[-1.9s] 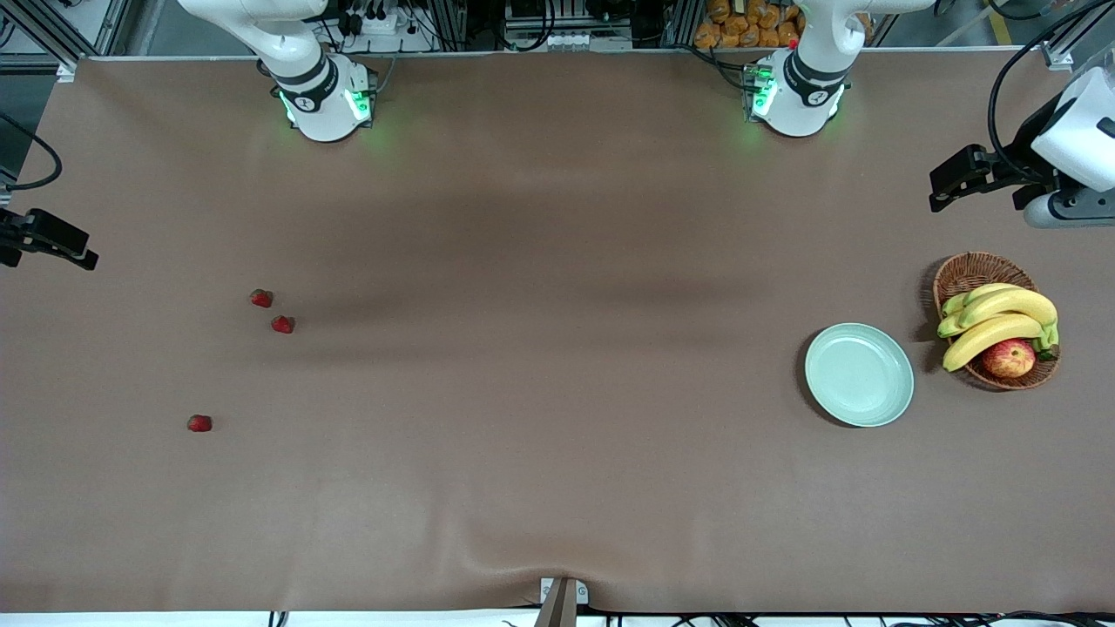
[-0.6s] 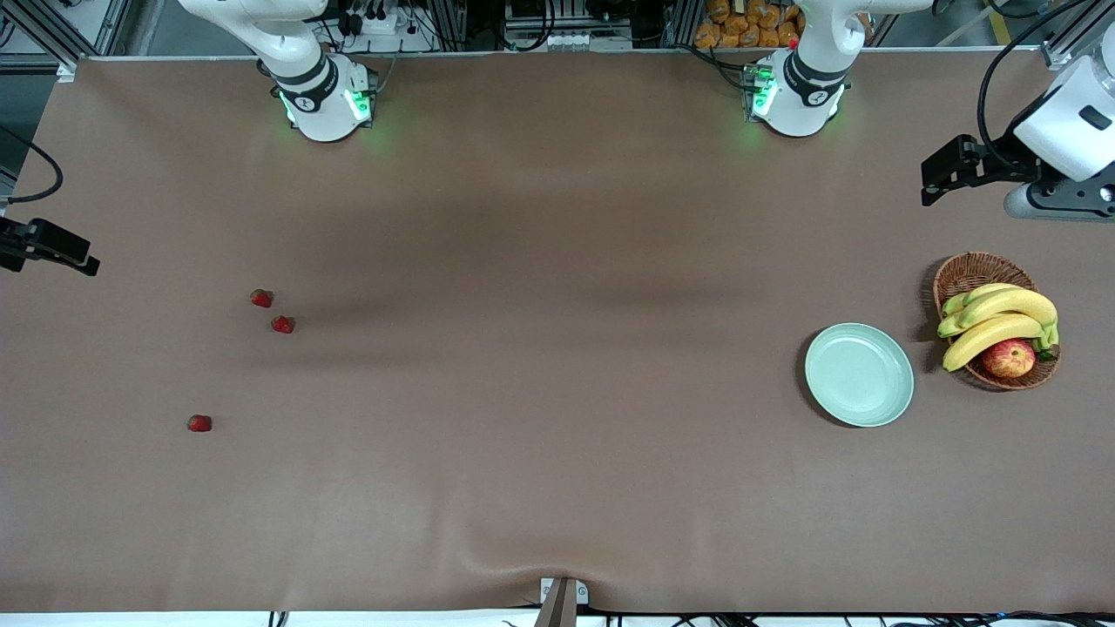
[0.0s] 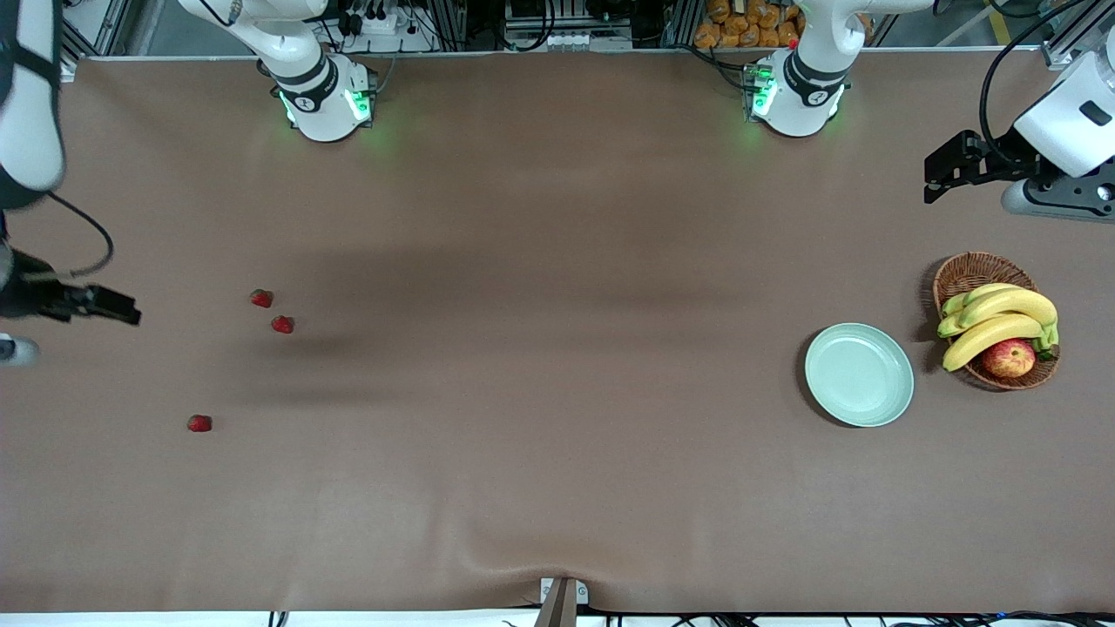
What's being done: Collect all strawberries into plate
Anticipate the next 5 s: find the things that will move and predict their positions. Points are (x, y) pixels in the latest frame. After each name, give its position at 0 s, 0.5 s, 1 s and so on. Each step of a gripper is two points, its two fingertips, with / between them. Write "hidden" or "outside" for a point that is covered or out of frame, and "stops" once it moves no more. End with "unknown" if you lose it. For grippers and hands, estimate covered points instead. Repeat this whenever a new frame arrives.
red strawberry: (200, 423) (200, 423) (200, 423) (200, 423) (200, 423) (200, 423) hidden hidden (258, 409) (351, 396) hidden
robot's left gripper: (928, 199)/(1007, 207) (925, 198)/(1004, 207) (927, 198)/(1006, 207) (929, 198)/(1008, 207) (931, 199)/(1010, 207) (933, 200)/(1012, 208) (933, 200)/(1011, 208) (942, 203)/(1020, 209) (944, 205)/(1021, 211) (968, 237)/(1040, 236) (931, 268)/(996, 263)
robot's right gripper: (74, 317)/(137, 319) (103, 379)/(160, 383) (148, 415)/(197, 414) (160, 424)/(208, 419) (172, 427)/(210, 421) (180, 432)/(207, 427) (189, 431)/(206, 428) (187, 430)/(203, 427) (233, 419)/(249, 419) (338, 403)/(353, 407) (449, 366)/(464, 374)

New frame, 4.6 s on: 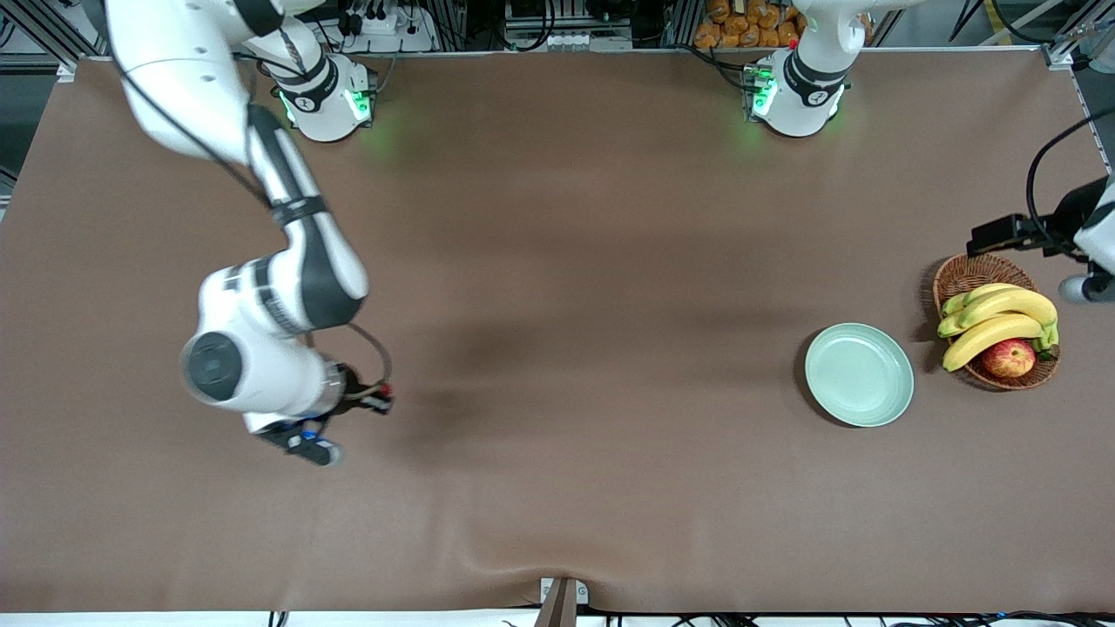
red strawberry: (385, 392) hidden hidden hidden (575, 331) (575, 331) (575, 331) hidden hidden hidden hidden
robot's left gripper: (971, 251)/(1040, 249) (911, 276)/(975, 270) (855, 310)/(911, 296) (810, 321)/(862, 304) (764, 327)/(813, 308) (682, 325)/(732, 315) (585, 326)/(634, 326) (558, 337)/(604, 339) (553, 330)/(597, 332) stops
robot's right gripper: (370, 394)/(385, 401) (472, 353)/(486, 362) (542, 328)/(555, 337) (565, 328)/(580, 340) (536, 328)/(568, 358) (429, 366)/(470, 392) (305, 382)/(352, 395) (241, 373)/(290, 378) (251, 345)/(295, 346) (268, 326)/(301, 327) (266, 323)/(292, 322)

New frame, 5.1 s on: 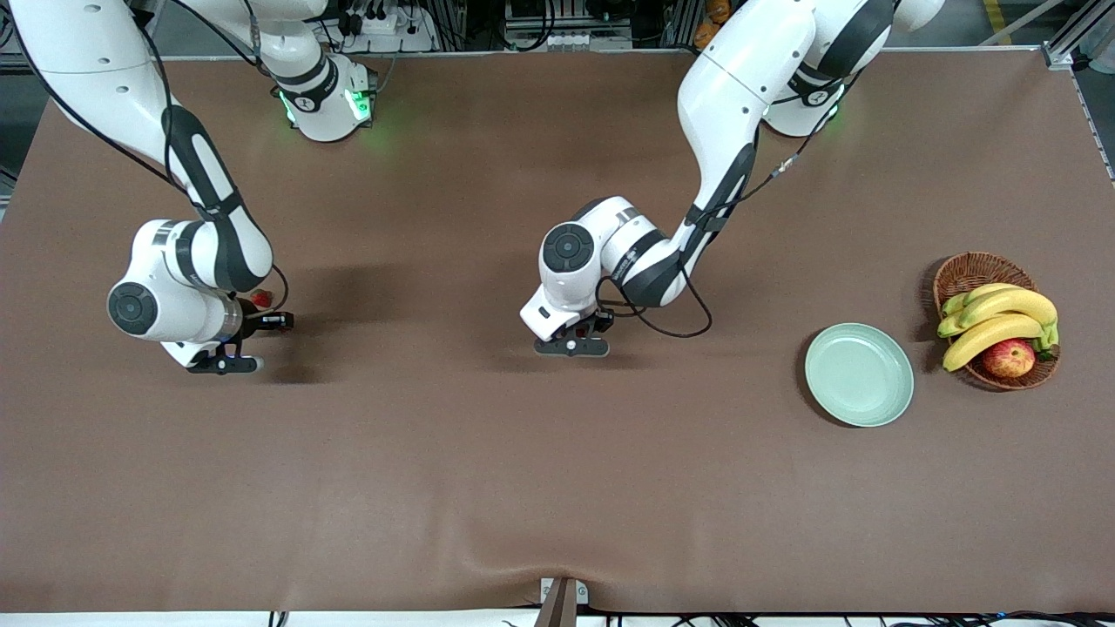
robot's left gripper: (562, 332)/(587, 332) (567, 334)/(582, 334) (668, 390)/(683, 383) (827, 397)/(841, 388) (859, 382)/(874, 375) (842, 386)/(873, 371) (839, 395)/(883, 375) (790, 391)/(835, 374) (742, 380)/(789, 367) (637, 342)/(686, 337) (569, 315)/(615, 318)
robot's right gripper: (264, 323)/(289, 322) (268, 323)/(282, 322) (264, 323)/(278, 322) (305, 325)/(321, 327) (424, 303)/(438, 311) (512, 288)/(524, 299) (566, 290)/(575, 301) (576, 302)/(585, 314) (542, 297)/(571, 333) (480, 314)/(517, 347) (367, 359)/(410, 383)

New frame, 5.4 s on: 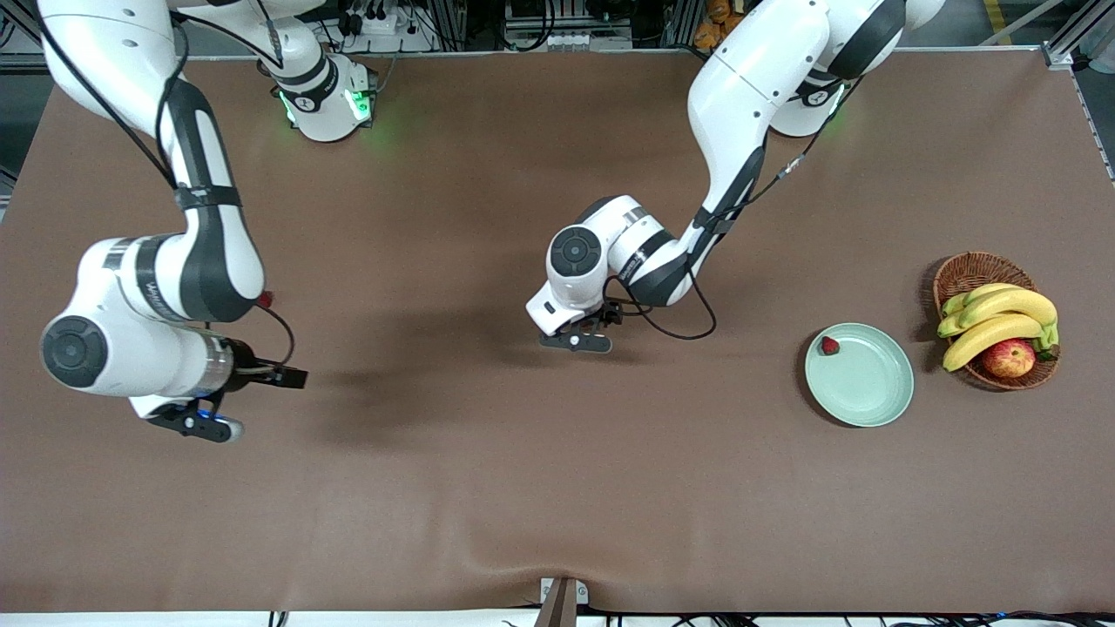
red strawberry: hidden (582, 315) (582, 315) (582, 315) (606, 326) hidden hidden (883, 364) (883, 361) (881, 355) (880, 349)
red strawberry: (261, 298) (261, 298) (261, 298) (261, 298) (261, 298) (263, 299) (288, 306) hidden hidden hidden hidden
robot's left gripper: (558, 318)/(602, 322) (555, 318)/(598, 322) (560, 315)/(600, 318) (568, 314)/(592, 316) (587, 315)/(602, 314) (736, 380)/(752, 373) (859, 385)/(875, 377) (876, 377)/(894, 369) (877, 391)/(921, 370) (893, 404)/(940, 382) (889, 405)/(937, 384)
robot's right gripper: (252, 363)/(301, 376) (195, 338)/(245, 343) (210, 314)/(254, 317) (234, 296)/(268, 298) (238, 292)/(264, 294) (254, 292)/(267, 293) (273, 298)/(286, 299) (357, 294)/(371, 299) (483, 289)/(495, 298) (564, 300)/(573, 311) (578, 306)/(588, 318)

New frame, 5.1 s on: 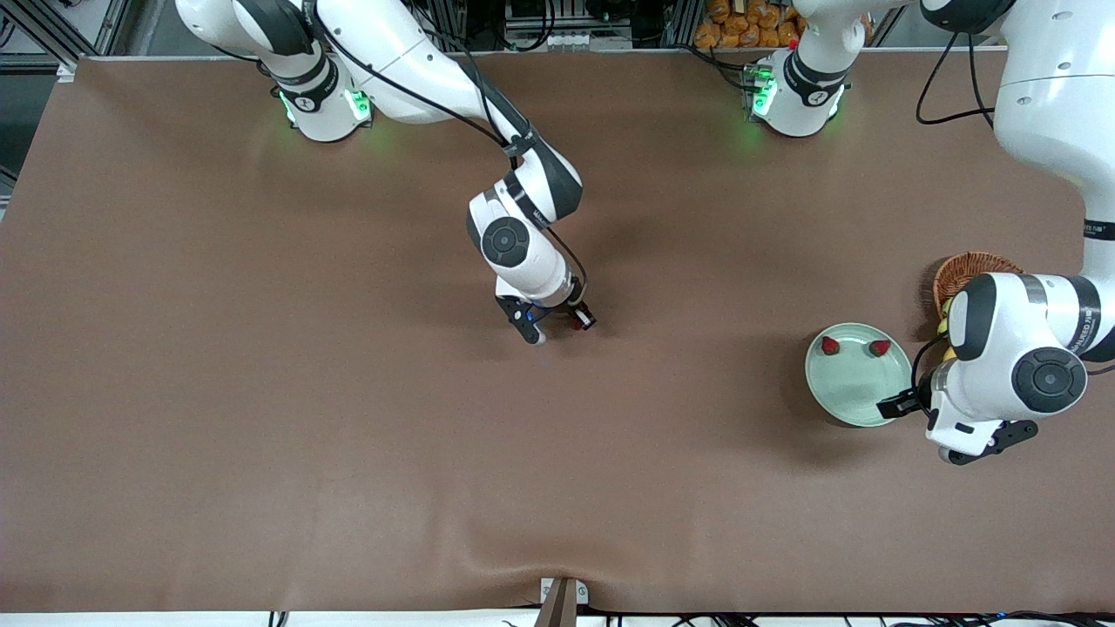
robot's left gripper: (889, 405)/(937, 384) (892, 414)/(940, 392) (820, 414)/(869, 398) (686, 379)/(736, 367) (654, 364)/(704, 352) (647, 359)/(696, 349) (616, 340)/(666, 334) (578, 314)/(627, 313) (561, 310)/(606, 315) (553, 311)/(597, 317) (554, 315)/(594, 320)
robot's right gripper: (578, 305)/(589, 319) (568, 297)/(595, 330) (522, 306)/(555, 343) (423, 329)/(467, 356) (291, 350)/(348, 359) (142, 336)/(206, 331) (105, 322)/(170, 315) (105, 319)/(170, 311) (87, 334)/(145, 324) (94, 282)/(162, 281) (82, 256)/(147, 257)

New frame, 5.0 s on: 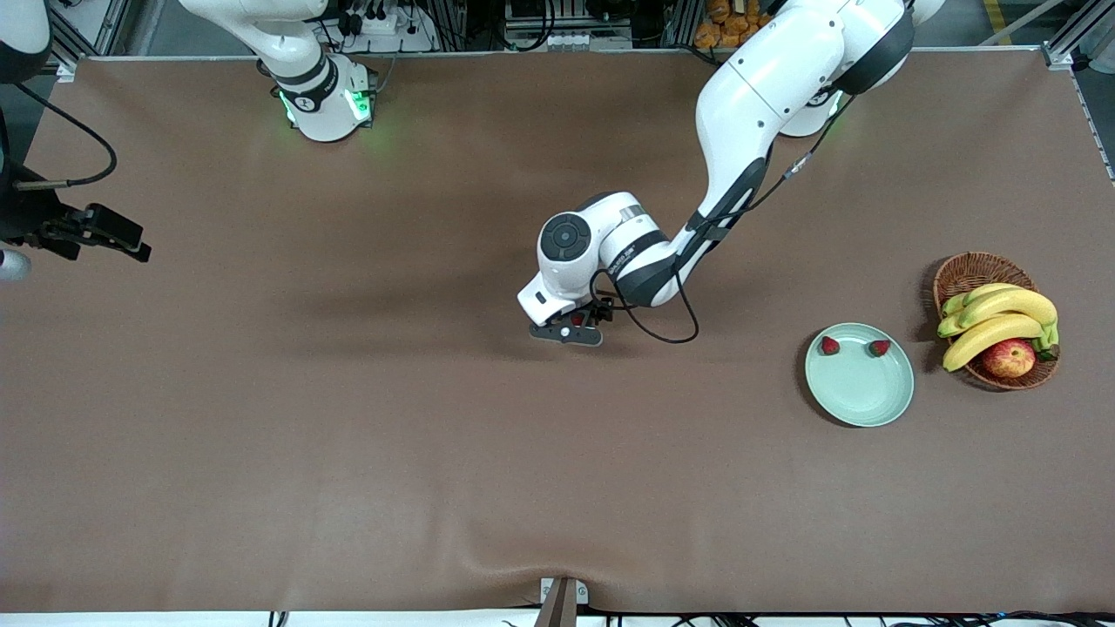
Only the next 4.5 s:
robot's left gripper: (554, 315)/(594, 320) (568, 319)/(582, 321) (626, 378)/(642, 374) (800, 416)/(814, 406) (856, 396)/(868, 385) (874, 395)/(905, 371) (878, 356)/(935, 334) (876, 263)/(944, 254) (886, 194)/(960, 197) (897, 189)/(972, 193)
robot's right gripper: (82, 255)/(147, 257) (74, 283)/(140, 284) (43, 271)/(113, 270) (46, 265)/(115, 263) (55, 263)/(127, 259) stops

